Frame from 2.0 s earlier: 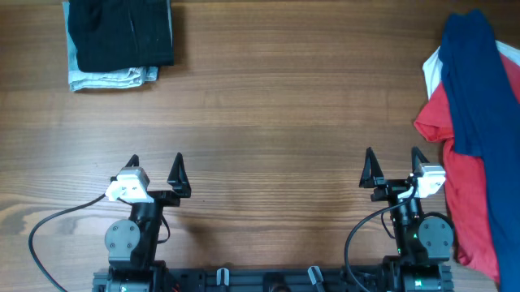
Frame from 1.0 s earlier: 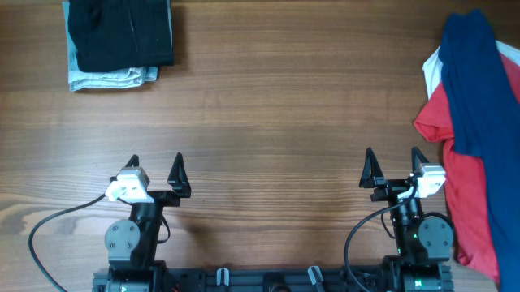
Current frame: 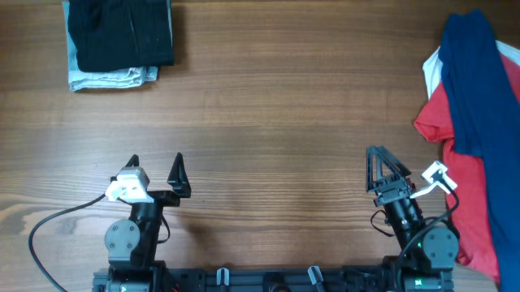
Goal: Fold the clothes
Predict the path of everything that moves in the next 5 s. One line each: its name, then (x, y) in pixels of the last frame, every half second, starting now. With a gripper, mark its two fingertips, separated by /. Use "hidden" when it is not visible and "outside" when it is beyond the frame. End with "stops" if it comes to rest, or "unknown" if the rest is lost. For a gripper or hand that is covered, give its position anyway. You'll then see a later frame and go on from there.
blue shirt: (490, 126) (490, 126) (490, 126) (490, 126) (490, 126) (490, 126) (493, 123) (439, 138) (300, 125) stops
robot's right gripper: (370, 149)/(378, 148) (415, 44)/(457, 61) (453, 61)/(491, 66) (439, 62)/(471, 63) (444, 65)/(460, 65) (451, 67)/(451, 67) (485, 30)/(485, 30) (322, 29)/(323, 29) (155, 129)/(172, 121) (341, 43)/(382, 53) (337, 93)/(365, 99)

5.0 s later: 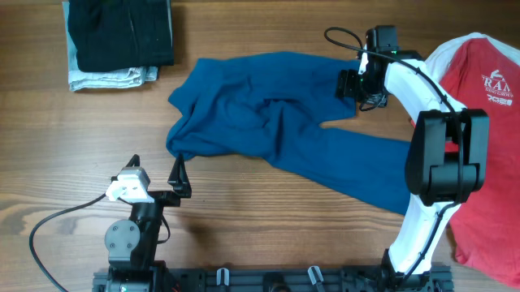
blue shirt: (300, 125) (303, 123) (307, 122) (310, 120) (340, 138) (325, 148) (317, 150) (318, 153) (318, 154) (318, 154) (297, 143)
robot's left gripper: (138, 156)/(179, 155) (138, 156)/(179, 155) (138, 156)/(179, 155) (138, 156)/(179, 155) (138, 156)/(179, 155) (188, 157)/(220, 184) (214, 143)/(241, 162) (211, 157)/(245, 148) (230, 157)/(250, 138) (237, 148)/(242, 142) (226, 73)/(226, 73)
robot's right gripper: (337, 93)/(365, 99) (339, 94)/(359, 98) (352, 96)/(352, 97) (351, 29)/(351, 29) (345, 66)/(345, 66) (239, 81)/(239, 81) (214, 78)/(221, 76) (353, 41)/(375, 51) (387, 91)/(414, 104) (387, 95)/(414, 108) (362, 104)/(385, 117)

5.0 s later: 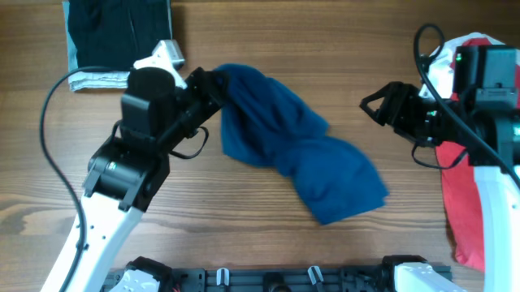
blue shirt: (297, 143) (240, 116) (205, 111) (219, 111) (233, 112) (257, 123) (248, 144) (245, 152) (245, 152) (245, 152) (256, 152)
robot's left gripper: (226, 73)/(226, 73) (190, 23)/(190, 23) outside (182, 12)/(182, 12) (174, 28)/(174, 28) (169, 48)/(169, 48) (154, 78)/(155, 77) (145, 113)/(174, 88) (157, 119)/(191, 95) (160, 120)/(194, 96) (209, 123)/(232, 103)
robot's right gripper: (362, 104)/(385, 117) (269, 111)/(288, 110) (237, 119)/(262, 105) (199, 102)/(220, 90) (244, 80)/(245, 80) (313, 77)/(326, 75) (290, 129)/(322, 138) (291, 146)/(314, 172) (292, 146)/(306, 175) (301, 151)/(304, 158) (321, 138)/(321, 138)

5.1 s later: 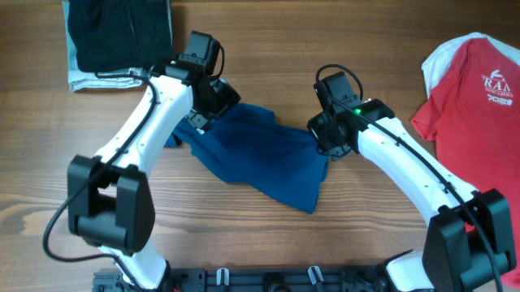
blue shirt: (258, 152) (257, 152) (256, 151) (255, 148) (269, 143) (277, 146) (280, 146) (276, 144) (271, 140) (273, 117) (288, 55)
robot's left gripper: (212, 123)/(234, 104) (227, 129)/(243, 112) (214, 125)/(219, 119) (204, 111)/(204, 111) (152, 107)/(152, 107) (197, 123)/(211, 110) (188, 138)/(210, 121) (206, 138)/(227, 125) (220, 130)/(220, 130) (164, 126)/(164, 126) (171, 9)/(171, 9)
robot's right gripper: (321, 139)/(321, 139) (322, 141)/(322, 141) (324, 141)/(325, 141) (335, 128)/(335, 128) (387, 95)/(387, 96) (405, 76)/(406, 77) (404, 86)/(404, 86) (392, 88)/(393, 88) (392, 90)/(393, 90) (409, 91)/(409, 92) outside

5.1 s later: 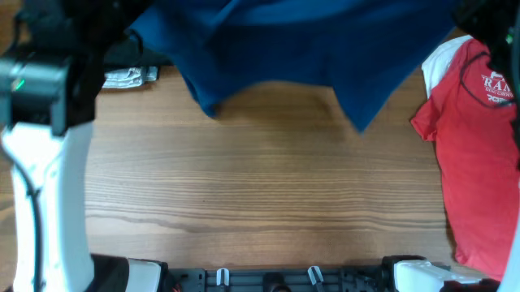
blue shirt: (292, 39) (250, 107) (253, 118) (253, 118) (253, 118) (253, 118) (253, 118) (257, 120) (260, 123) (260, 123) (264, 132)
robot's left gripper: outside (152, 106)/(194, 87) (144, 157)/(181, 139) (150, 168)/(168, 157) (162, 170)/(162, 170) (160, 162)/(160, 162) (160, 162)/(160, 162) (154, 161)/(154, 161) (145, 165)/(168, 148) (153, 159)/(173, 148) (169, 157)/(169, 157)
robot's right gripper: outside (384, 64)/(429, 85) (380, 72)/(426, 89) (379, 69)/(424, 86) (366, 111)/(399, 124) (362, 146)/(380, 159) (363, 155)/(379, 167) (386, 148)/(387, 149) (405, 142)/(406, 142) (403, 135)/(403, 136) (403, 135)/(403, 135)

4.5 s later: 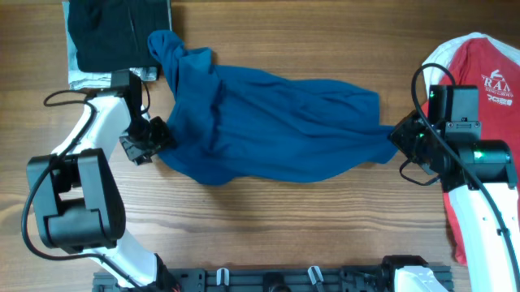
blue shirt: (260, 123) (264, 133) (268, 142) (263, 163) (260, 139) (260, 136) stops
robot's left gripper: (154, 160)/(173, 149) (169, 157)/(169, 157) (119, 145)/(119, 145) (44, 118)/(44, 118) (142, 72)/(173, 50) (124, 87)/(159, 65) (178, 91)/(200, 81) (179, 87)/(199, 78) (185, 74)/(185, 74) (184, 83)/(185, 83) (185, 84)/(185, 84)
robot's right gripper: (403, 135)/(403, 135) (403, 135)/(403, 135) (438, 127)/(438, 127) outside (385, 15)/(418, 41) (399, 44)/(441, 73) (373, 78)/(413, 98) (368, 82)/(407, 102) (369, 51)/(403, 65) (387, 44)/(412, 60) (380, 50)/(399, 65)

